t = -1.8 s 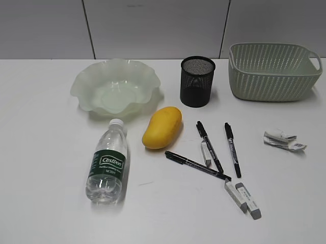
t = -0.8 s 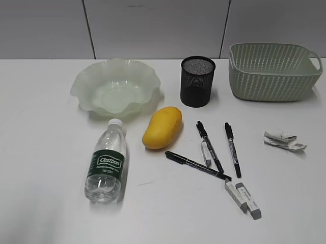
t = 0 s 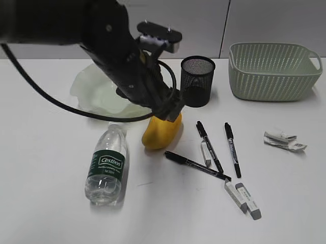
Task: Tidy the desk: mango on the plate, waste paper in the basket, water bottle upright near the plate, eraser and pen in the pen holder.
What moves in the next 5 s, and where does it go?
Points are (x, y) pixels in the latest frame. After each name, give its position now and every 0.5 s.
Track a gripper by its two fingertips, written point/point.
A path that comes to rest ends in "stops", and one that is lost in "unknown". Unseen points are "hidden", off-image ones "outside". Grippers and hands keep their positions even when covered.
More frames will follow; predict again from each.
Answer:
yellow mango: (162, 128) (161, 126) (160, 124) (146, 115) (129, 102) (114, 92) stops
crumpled waste paper: (284, 141) (284, 141) (284, 141) (284, 141) (284, 141) (284, 141) (284, 141) (284, 141) (284, 141) (282, 132) (276, 87)
robot's left gripper: (149, 104)/(173, 117) (147, 120)/(169, 132) (150, 121)/(170, 133) (136, 47)/(160, 53) (103, 80)/(127, 85) (75, 45)/(102, 51) outside outside stops
robot's right gripper: outside outside outside outside outside outside outside outside outside (276, 140)/(291, 131) (282, 63)/(283, 63)

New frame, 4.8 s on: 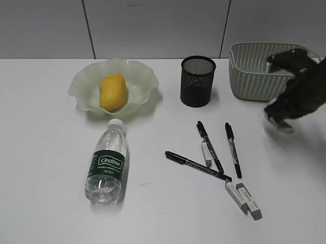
crumpled waste paper: (279, 119) (272, 43) (253, 72) hidden (250, 77) hidden hidden hidden hidden hidden hidden
water bottle with green label: (107, 162) (107, 162) (107, 162) (107, 162) (107, 162) (107, 162) (107, 162) (104, 165) (92, 133) (92, 124) (94, 120)
robot's left gripper: outside outside outside outside outside (35, 107)/(56, 114) (97, 125)/(123, 128) (100, 143)/(122, 145) (82, 112)/(100, 116) (87, 96)/(102, 105) (74, 82)/(99, 95)
robot's right gripper: (278, 116)/(279, 116) (267, 39)/(282, 34) (295, 57)/(315, 53) outside outside stops

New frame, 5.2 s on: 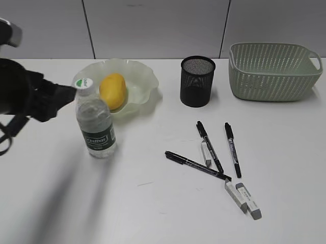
black marker pen: (233, 149) (233, 149) (233, 149) (233, 149) (233, 149) (230, 119) (228, 83) (223, 42) (205, 38) (194, 73) (194, 73)
robot's left gripper: (38, 83)/(67, 95) outside stops
robot's right gripper: outside outside outside (315, 119)/outside (246, 117)/(267, 116) (216, 123)/(235, 121) (224, 133)/(227, 132) (221, 2)/(225, 1) (195, 36)/(199, 35) (199, 18)/(222, 12) outside

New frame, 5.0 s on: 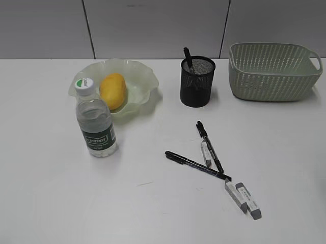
black marker pen: (198, 166) (198, 166) (198, 166) (198, 166) (198, 166) (199, 164) (202, 160) (199, 161) (201, 126) (205, 62) (201, 38)
grey and white eraser: (236, 196) (236, 196) (236, 196) (236, 196) (236, 196) (235, 196) (235, 197) (230, 203) (225, 208) stops
robot's left gripper: outside outside (2, 26)/(18, 32) (168, 133)/(188, 140) (172, 166)/(194, 159) (183, 163)/(201, 153) (177, 147)/(191, 141) (183, 144)/(188, 142) (181, 122)/(185, 121) outside outside

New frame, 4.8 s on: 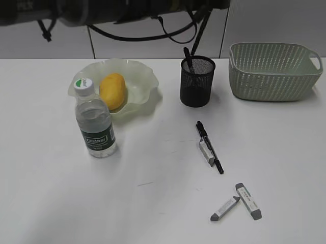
black marker pen: (202, 27) (197, 60) (194, 73) stops
robot's left gripper: outside (216, 22)/(220, 23) (204, 26)/(215, 30) outside (155, 16)/(166, 20) (15, 93)/(29, 101) outside stops

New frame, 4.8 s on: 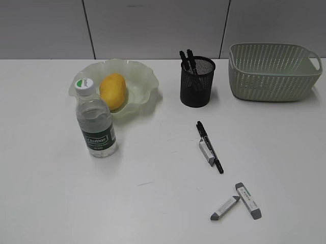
black marker pen: (210, 147) (210, 147) (210, 147) (210, 147) (214, 134) (224, 102) (206, 13) (196, 73) stops
robot's right gripper: outside outside outside (220, 112)/(240, 108) (192, 128)/(207, 124) (204, 109)/(209, 107) outside (186, 29)/(192, 28) (201, 22)/(227, 14) outside outside

